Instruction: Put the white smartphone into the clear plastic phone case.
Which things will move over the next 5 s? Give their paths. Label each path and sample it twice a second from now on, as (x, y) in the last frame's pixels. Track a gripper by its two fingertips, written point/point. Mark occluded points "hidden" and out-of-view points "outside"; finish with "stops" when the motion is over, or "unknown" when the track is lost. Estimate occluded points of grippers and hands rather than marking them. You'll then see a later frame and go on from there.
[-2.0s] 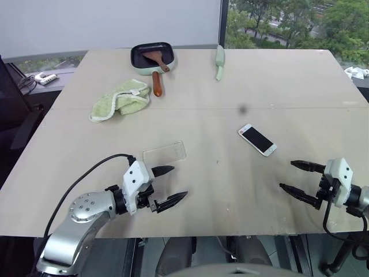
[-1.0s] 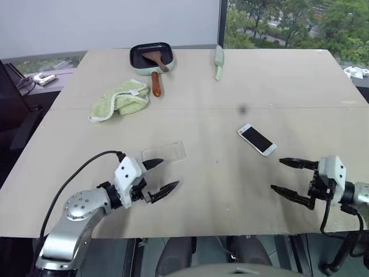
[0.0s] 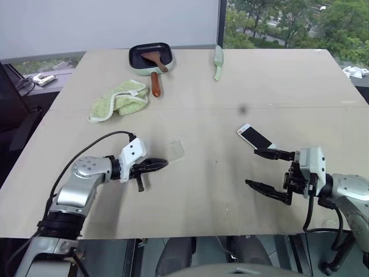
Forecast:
clear plastic phone case: (163, 154) (187, 160) (216, 167) (215, 167) (212, 167) (208, 167) (206, 168) (208, 168) (212, 167) stops
white smartphone: (256, 140) (255, 139) (254, 139) (254, 138) (249, 137) (244, 135) (241, 134) (236, 136) (226, 144) (224, 156) (224, 163)
left gripper: (168, 162)/(168, 163) (193, 164)/(194, 170) (223, 168)/(224, 179) (204, 142)/(210, 168) (168, 127)/(181, 151) (171, 129)/(184, 151) (173, 130)/(187, 152) (172, 131)/(186, 153) (176, 139)/(185, 154) (192, 151)/(193, 157) (204, 160)/(204, 163)
right gripper: (254, 151)/(245, 181) (267, 150)/(255, 176) (284, 149)/(268, 170) (278, 138)/(259, 152) (267, 137)/(251, 149) (261, 134)/(248, 146) (257, 132)/(246, 145) (251, 133)/(242, 148) (240, 137)/(236, 156) (237, 144)/(237, 166) (235, 149)/(238, 170)

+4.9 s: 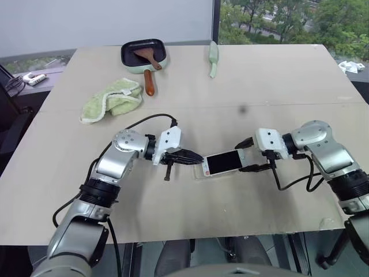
white smartphone: (224, 162) (224, 167) (225, 167) (225, 167) (226, 167) (226, 169) (226, 170) (226, 172) (226, 174) stops
left gripper: (204, 159)/(204, 162) (207, 165)/(206, 168) (210, 166)/(209, 169) (213, 168)/(212, 170) (216, 169)/(215, 171) (217, 170)/(216, 172) (218, 170)/(217, 172) (218, 169)/(217, 171) (219, 167)/(218, 169) (218, 164)/(217, 167) (217, 164)/(216, 166)
right gripper: (235, 148)/(238, 170) (234, 155)/(239, 173) (234, 155)/(239, 173) (234, 151)/(237, 162) (235, 147)/(235, 151) (239, 155)/(239, 158) (240, 157)/(240, 159) (235, 159)/(236, 161) (235, 159)/(236, 161) (236, 164)/(237, 166) (237, 174)/(237, 177)

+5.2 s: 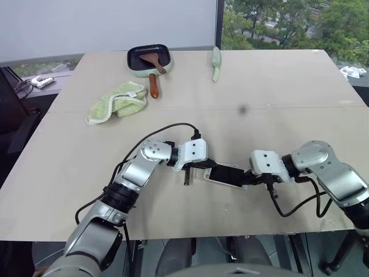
clear plastic phone case: (216, 172) (216, 172) (216, 172) (216, 172) (216, 172) (216, 172) (218, 172) (225, 172) (234, 172) (233, 170) (231, 169)
white smartphone: (227, 175) (227, 175) (227, 174) (227, 173) (227, 173) (227, 173) (229, 173) (234, 173) (235, 172) (234, 170) (232, 168)
left gripper: (217, 164)/(216, 167) (218, 165)/(217, 167) (219, 166)/(217, 168) (219, 166)/(217, 168) (216, 165)/(214, 167) (204, 164)/(203, 166) (185, 166)/(184, 168) (198, 165)/(197, 168) (213, 166)/(212, 168) (214, 166)/(213, 168) (221, 166)/(220, 168)
right gripper: (237, 179)/(238, 182) (242, 196)/(243, 199) (241, 192)/(242, 194) (239, 188)/(240, 191) (234, 176)/(234, 179) (233, 162)/(233, 165) (254, 169)/(254, 171) (257, 176)/(258, 178) (257, 174)/(257, 176) (256, 170)/(256, 172) (248, 161)/(248, 163)

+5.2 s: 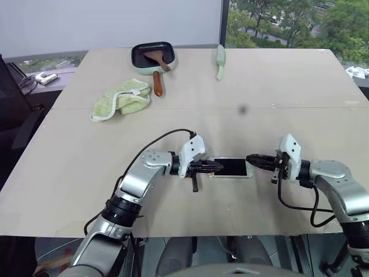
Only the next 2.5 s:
right gripper: (246, 158)/(246, 160) (245, 163)/(245, 166) (245, 168)/(246, 170) (244, 172)/(245, 175) (244, 174)/(244, 177) (243, 175)/(244, 178)

